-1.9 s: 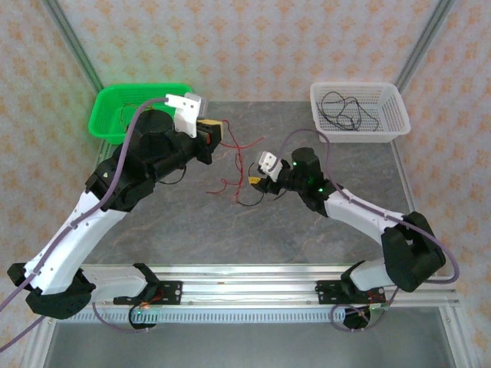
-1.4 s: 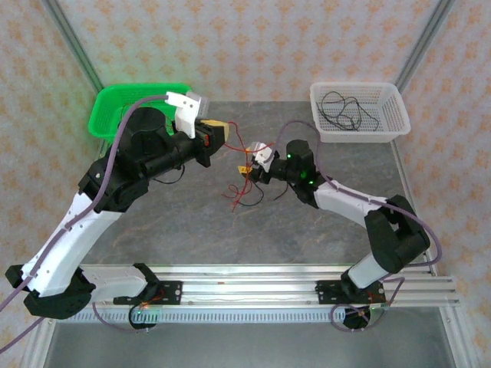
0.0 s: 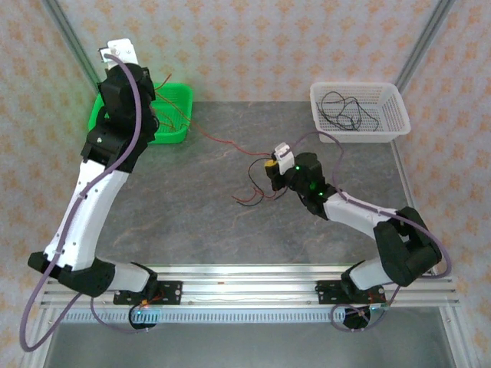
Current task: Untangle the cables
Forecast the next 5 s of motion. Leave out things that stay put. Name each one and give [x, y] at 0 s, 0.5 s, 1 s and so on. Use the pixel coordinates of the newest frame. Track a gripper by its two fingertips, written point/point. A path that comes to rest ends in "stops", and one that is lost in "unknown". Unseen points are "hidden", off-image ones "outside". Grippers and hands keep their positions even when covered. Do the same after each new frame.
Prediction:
red cable: [189, 120] [143, 106] [153, 100] [150, 115] [150, 119] stops
red cable: [259, 179] [262, 186] [264, 187] [269, 190] [269, 189] [269, 177] [265, 153] [259, 139] [253, 139] [253, 140] [254, 144]
robot's left gripper: [115, 68]/[115, 68] [83, 51]/[83, 51] [99, 48]/[99, 48] [123, 64]/[123, 64] [145, 107]/[148, 106] [135, 101]/[161, 95] [134, 70]/[161, 67] [192, 107]/[217, 121] [223, 120]/[245, 142] [242, 133]/[260, 155] [250, 144]/[259, 153]
robot's right gripper: [267, 164]/[267, 164] [275, 173]/[275, 173] [277, 173]/[277, 173] [280, 174]/[280, 174] [279, 176]/[279, 176] [276, 165]/[276, 165] [270, 140]/[270, 140] [268, 116]/[268, 116] [253, 123]/[253, 123] [252, 118]/[252, 118] [253, 116]/[253, 116]

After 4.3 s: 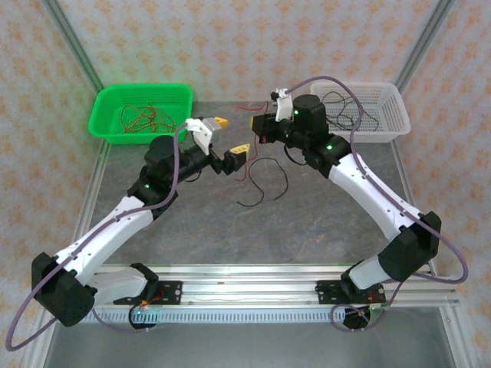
red cable: [252, 139] [253, 143] [253, 140] [252, 134] [217, 111] [186, 81] [154, 70] [157, 86] [161, 103] [163, 113] [163, 113]
robot's left gripper: [228, 123]/[248, 144] [246, 138]/[262, 155] [253, 147]/[253, 148] [234, 136]/[234, 137] [193, 108]/[194, 108] [161, 87]/[161, 87] [134, 78]/[135, 78] [132, 97]/[132, 97] [131, 107]/[140, 104] [126, 104]/[142, 98] [120, 78]/[140, 69]
robot's right gripper: [252, 120]/[252, 120] [252, 117]/[252, 117] [254, 116]/[254, 116] [258, 123]/[268, 123] [275, 126]/[294, 127] [285, 130]/[306, 131] [284, 138]/[305, 140] [280, 141]/[300, 144] [277, 144]/[296, 146] [277, 144]/[296, 147] [270, 152]/[286, 158]

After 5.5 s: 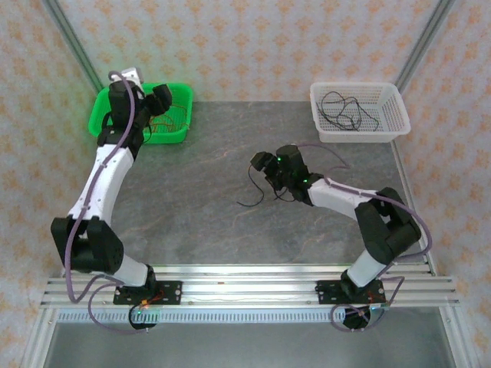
black cable: [265, 182] [265, 182] [265, 181] [273, 157] [306, 111] [326, 97] [336, 106] [338, 111] stops
robot's left gripper: [141, 95]/[162, 88] [142, 115]/[163, 108] [149, 135]/[170, 128] [147, 146]/[167, 140] [154, 155]/[173, 149] [153, 154]/[171, 148] [152, 153]/[170, 148] [152, 154]/[170, 148] [153, 154]/[170, 148] [155, 154]/[174, 148] [143, 155]/[165, 150]
robot's right gripper: [254, 161]/[266, 173] [256, 156]/[264, 166] [259, 157]/[259, 157] [268, 130]/[268, 130] [299, 79]/[299, 79] [343, 56]/[343, 56] [344, 79]/[344, 79] [339, 92]/[343, 98] [340, 98]/[348, 109] [354, 102]/[366, 114] [363, 146]/[378, 158]

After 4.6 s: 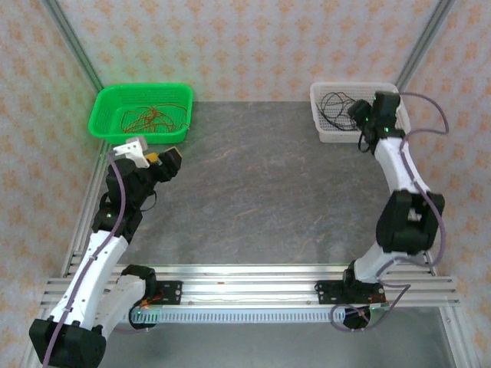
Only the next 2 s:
robot's left gripper: [155, 154]/[175, 149] [140, 162]/[162, 156] [122, 189]/[143, 178] [130, 172]/[156, 162] [133, 172]/[160, 164]
robot's right gripper: [356, 109]/[368, 121] [361, 153]/[377, 165] [343, 177]/[364, 185] [332, 165]/[358, 170] [332, 165]/[357, 170]

